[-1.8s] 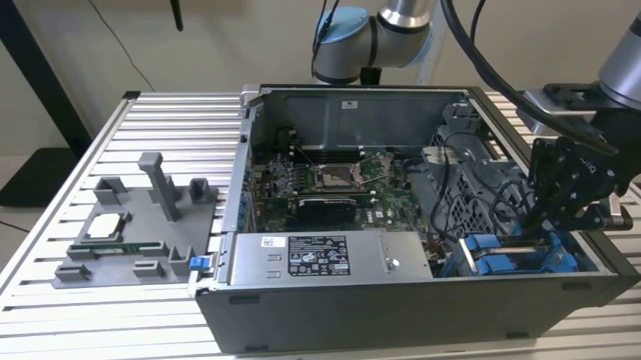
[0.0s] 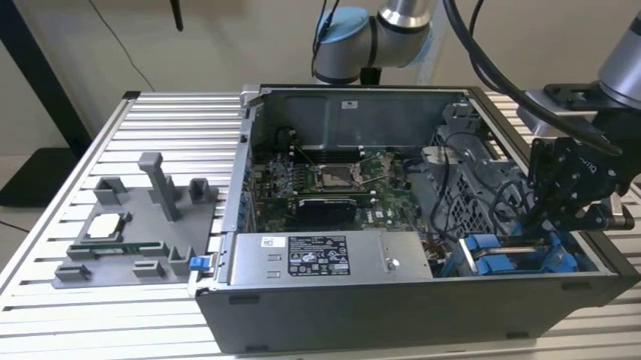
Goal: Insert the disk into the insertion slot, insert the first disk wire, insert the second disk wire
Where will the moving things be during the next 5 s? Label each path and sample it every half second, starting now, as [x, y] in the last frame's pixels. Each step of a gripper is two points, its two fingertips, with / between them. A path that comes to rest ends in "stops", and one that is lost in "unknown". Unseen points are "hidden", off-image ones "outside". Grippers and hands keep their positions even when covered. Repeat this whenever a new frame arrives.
gripper: [534, 230]/[534, 230] [534, 230]/[534, 230] [533, 231]/[533, 231] [532, 232]/[532, 232] [521, 199]/[558, 256] [525, 193]/[563, 250] [531, 184]/[571, 241] [535, 176]/[578, 234] [536, 175]/[579, 233] [536, 173]/[578, 231] [536, 171]/[579, 227]

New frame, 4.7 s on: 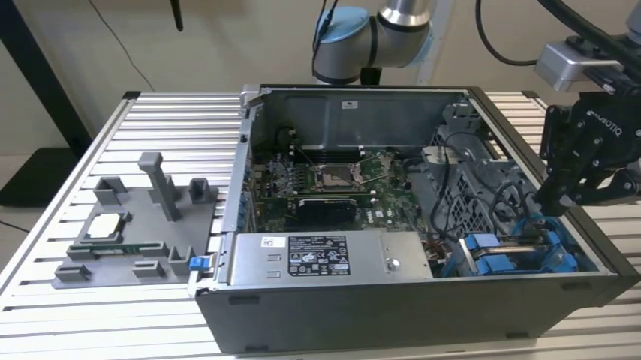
gripper: [535, 172]/[578, 229] [539, 170]/[582, 226] [546, 171]/[590, 226] [551, 170]/[595, 226] [551, 165]/[592, 221] [550, 167]/[591, 223] [547, 169]/[587, 225] [544, 169]/[582, 226] [541, 167]/[578, 224] [539, 163]/[572, 221] [546, 196]/[546, 196]

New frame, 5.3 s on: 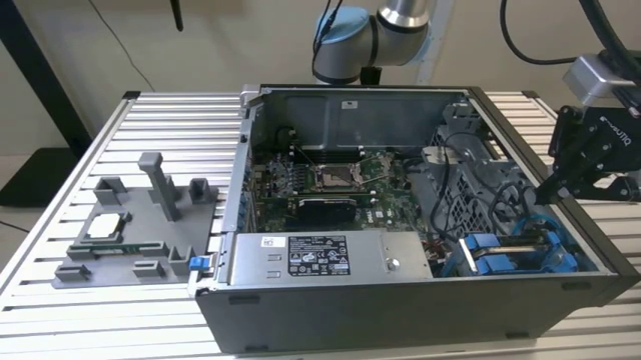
gripper: [546, 196]/[546, 196] [546, 196]/[546, 196] [546, 196]/[546, 196] [548, 193]/[548, 193] [549, 189]/[549, 189] [547, 186]/[547, 186] [542, 184]/[542, 184] [534, 184]/[534, 184] [527, 184]/[527, 184] [521, 186]/[521, 186] [517, 189]/[517, 189]

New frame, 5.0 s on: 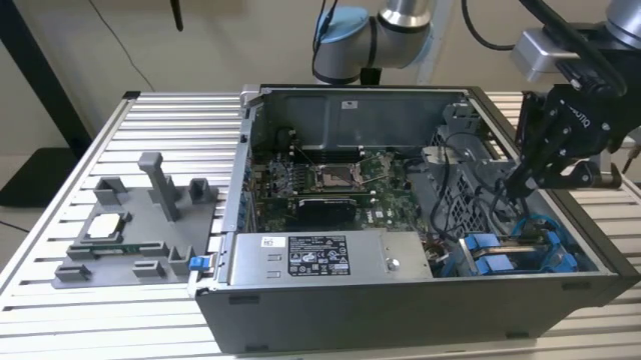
gripper: [517, 189]/[517, 189] [515, 193]/[515, 193] [514, 197]/[514, 197] [513, 201]/[513, 201] [508, 204]/[508, 204] [508, 206]/[508, 206] [506, 210]/[506, 210] [506, 213]/[506, 213] [511, 213]/[511, 213] [518, 214]/[518, 214] [521, 214]/[521, 214]

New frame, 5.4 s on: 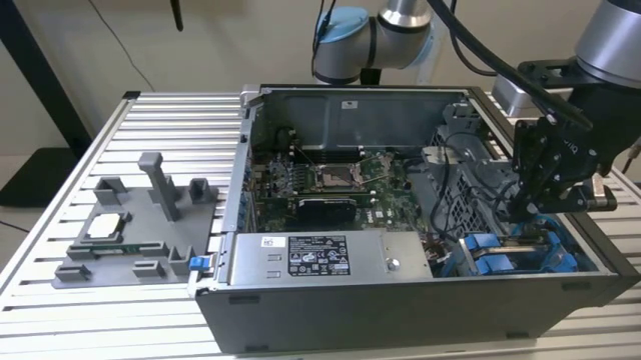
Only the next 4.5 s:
gripper: [521, 214]/[521, 214] [520, 216]/[520, 216] [521, 217]/[521, 217] [522, 220]/[522, 220] [522, 222]/[522, 222] [522, 225]/[522, 225] stops

